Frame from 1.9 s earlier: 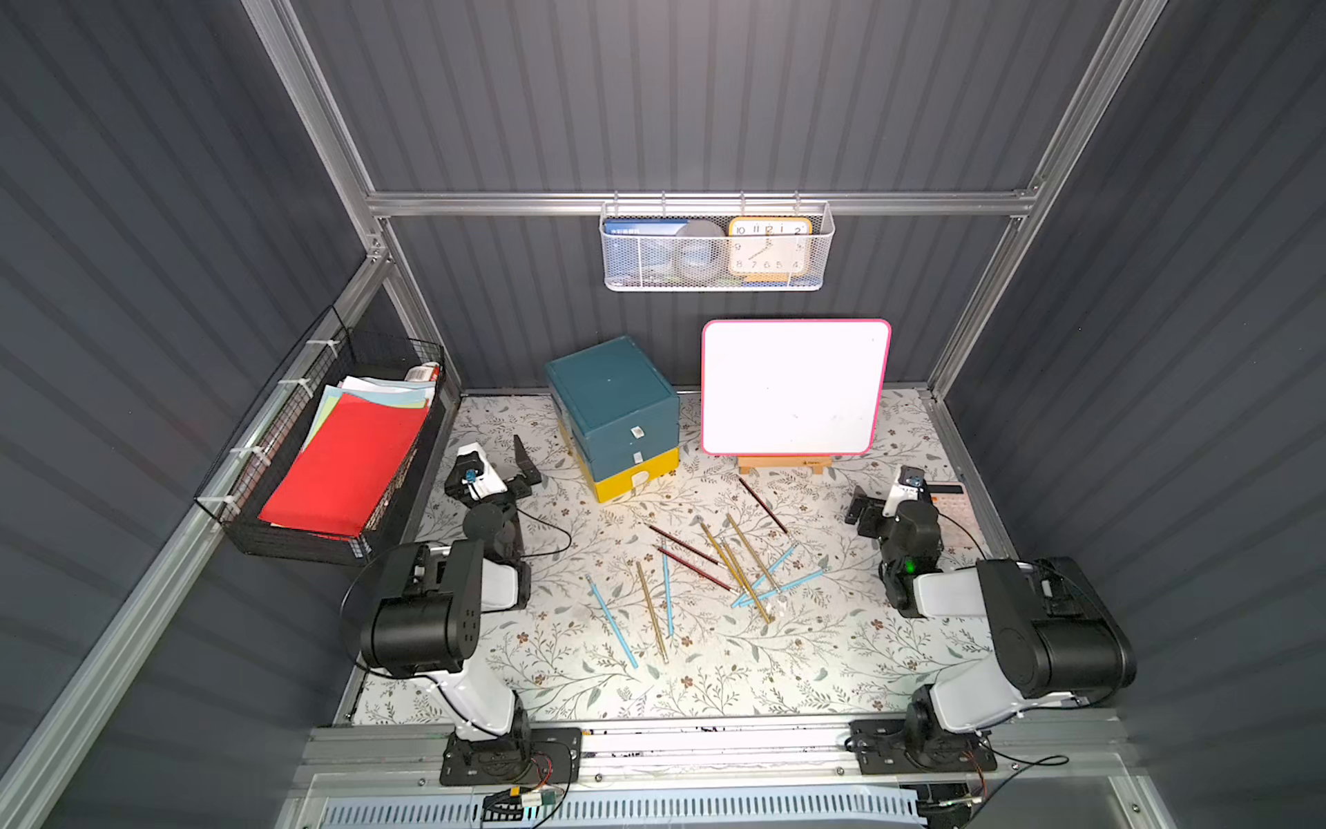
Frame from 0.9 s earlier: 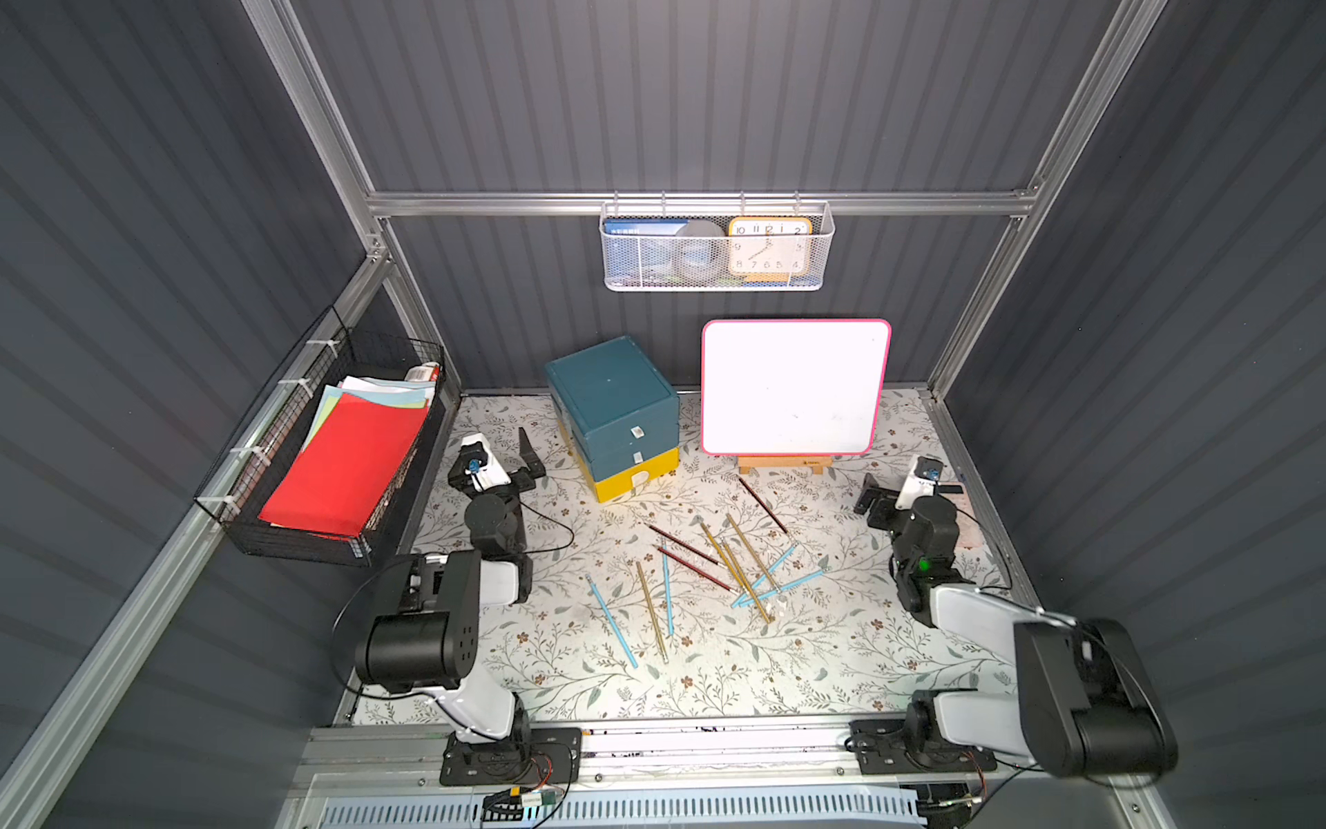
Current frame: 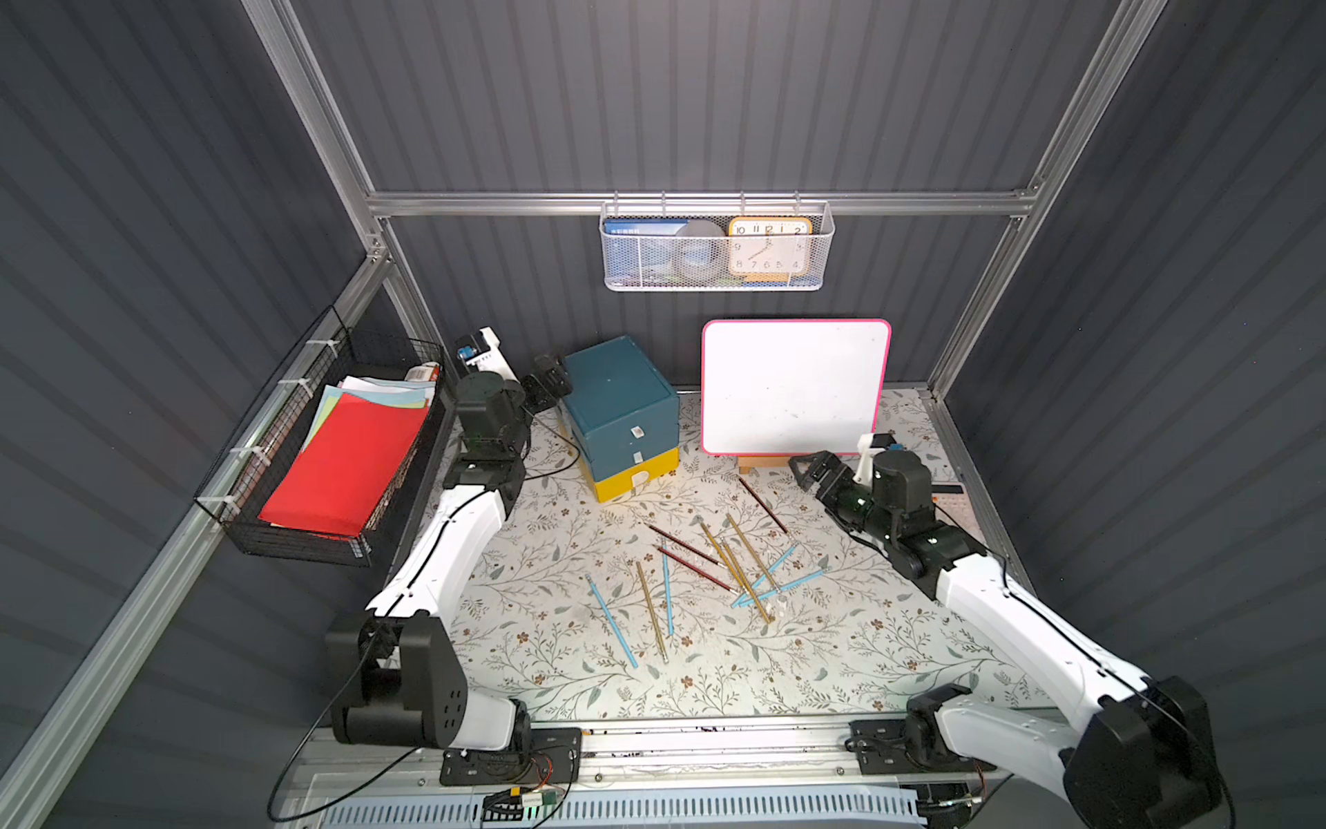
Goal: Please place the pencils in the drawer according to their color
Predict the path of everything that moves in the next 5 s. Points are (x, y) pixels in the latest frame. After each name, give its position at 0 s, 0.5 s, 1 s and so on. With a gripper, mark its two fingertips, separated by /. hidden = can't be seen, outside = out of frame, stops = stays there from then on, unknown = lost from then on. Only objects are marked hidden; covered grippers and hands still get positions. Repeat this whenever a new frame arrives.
teal drawer: (620, 410) (620, 410) (620, 410) (620, 410) (621, 412) (628, 422) (638, 440) (645, 448) stops
left gripper: (543, 356)/(568, 385) (564, 353)/(583, 375) (569, 359)/(583, 381) (573, 367)/(586, 390) stops
right gripper: (800, 485)/(791, 458) (708, 466)/(695, 432) (653, 457)/(642, 427) (643, 451)/(634, 429) (641, 444)/(637, 434) (647, 450)/(645, 444) (659, 470)/(657, 464) (666, 480)/(664, 473) (677, 492)/(668, 475) (709, 530)/(702, 516) (715, 555)/(711, 541)

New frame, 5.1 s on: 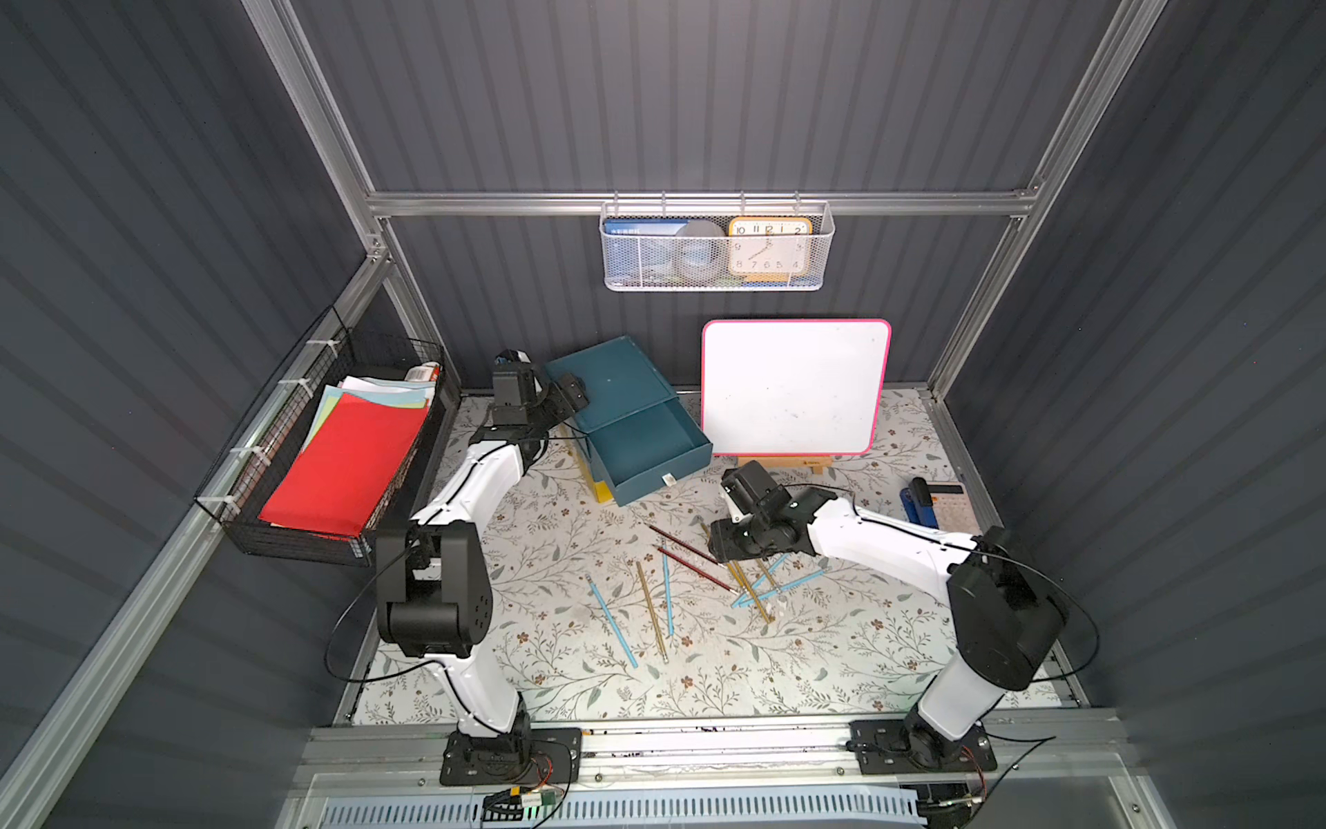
red pencil: (682, 543) (682, 543) (682, 543) (682, 543) (686, 540) (692, 536) (695, 532) (689, 526) (694, 531) (719, 547) (719, 547)
right gripper: (715, 560)/(711, 545) (700, 564)/(694, 549) (700, 565)/(692, 551) (700, 567)/(694, 553) (701, 568)/(695, 554) (702, 568)/(696, 555) (702, 567)/(696, 555) (702, 563)/(696, 552) (711, 572)/(704, 560) (733, 584)/(725, 566) (715, 580)/(706, 566)

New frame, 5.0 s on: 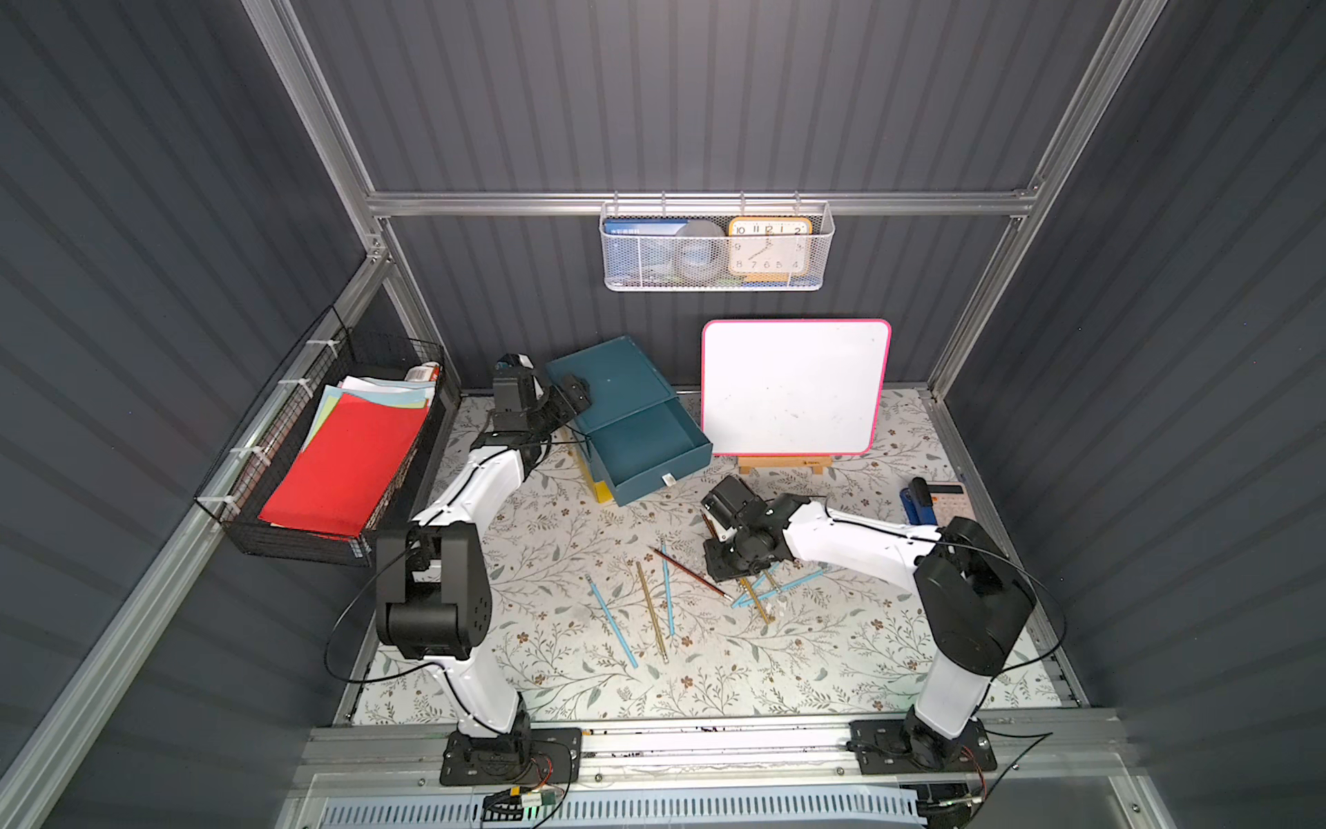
red pencil: (688, 570) (688, 570) (689, 568) (689, 566) (690, 564) (693, 581) (674, 541) (651, 466) (647, 449) (650, 443) (661, 439)
right gripper: (715, 580)/(706, 566) (706, 589)/(698, 572) (705, 591)/(698, 576) (704, 594)/(697, 580) (702, 597)/(696, 584) (708, 611)/(702, 600) (687, 569)/(681, 559) (653, 492)/(650, 483) (644, 468)/(641, 460) (640, 460)/(636, 449) (656, 451)/(646, 435)

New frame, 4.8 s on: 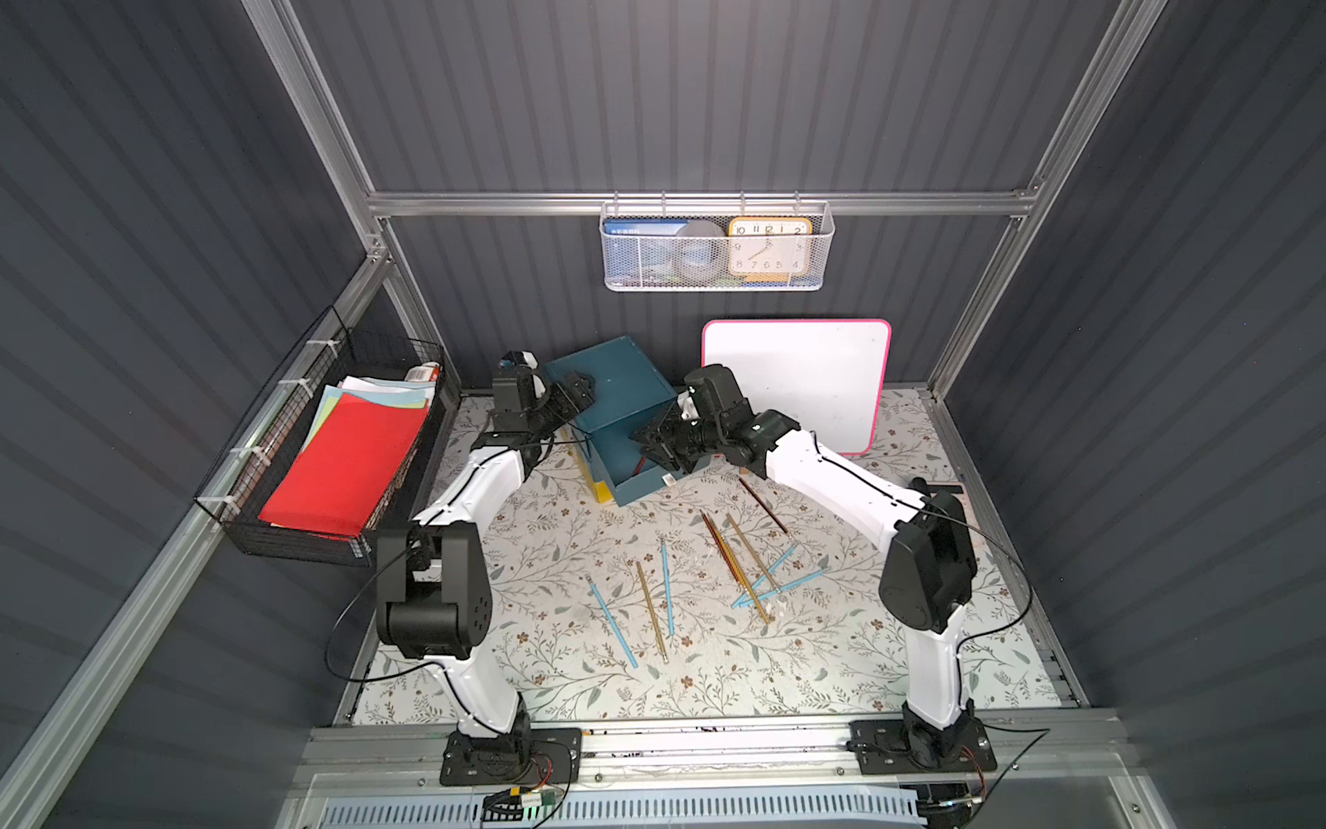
right gripper: (646, 456)/(638, 441) (671, 444)/(659, 425) (733, 547)/(727, 535) (727, 572)/(717, 562) (729, 570)/(718, 561) (730, 567)/(720, 560) (730, 569)/(720, 563) (726, 575)/(716, 571) (725, 580)/(716, 577) stops

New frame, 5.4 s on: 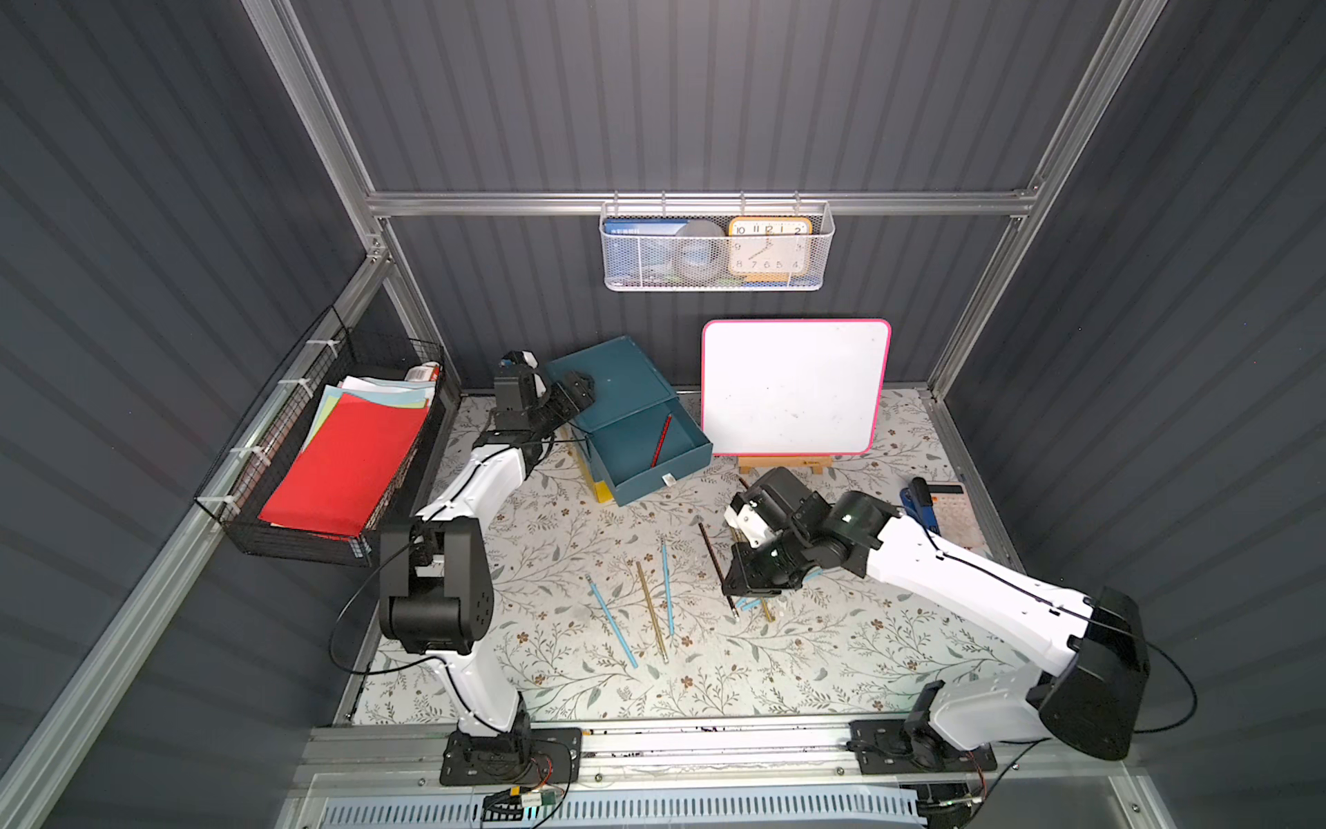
red pencil: (717, 564) (673, 481) (656, 452) (648, 443) (641, 441) (634, 443) (627, 446) stops
right gripper: (729, 597)/(723, 587) (680, 514)/(675, 506) (653, 476)/(651, 468) (641, 463)/(640, 454) (634, 456)/(634, 447) (657, 454)/(653, 442) (698, 456)/(688, 440) (747, 486)/(736, 471) (776, 515)/(765, 505) (773, 518)/(759, 511) (770, 523)/(757, 516)

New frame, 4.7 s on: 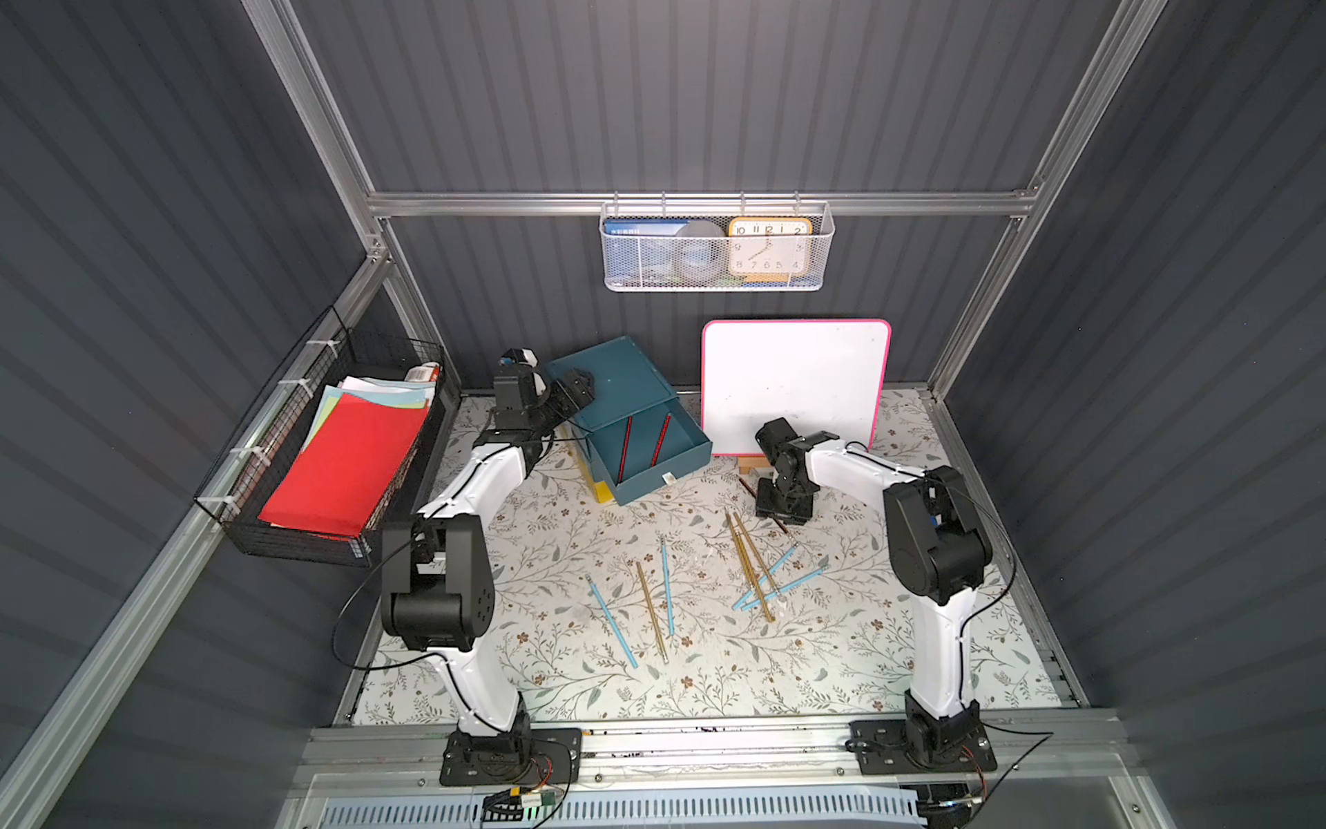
dark red pencil: (762, 504) (762, 508) (761, 511) (759, 513) (758, 527) (762, 527) (764, 504) (728, 453) (665, 436) (641, 435) (634, 442)
right gripper: (773, 520)/(758, 514) (769, 524)/(756, 518) (765, 528)/(753, 523) (761, 532)/(751, 528) (762, 546)/(753, 542) (766, 551)/(757, 545) (767, 533)/(761, 525) (730, 484)/(726, 476) (663, 460)/(661, 452) (636, 453)/(635, 445) (632, 453)/(632, 444)

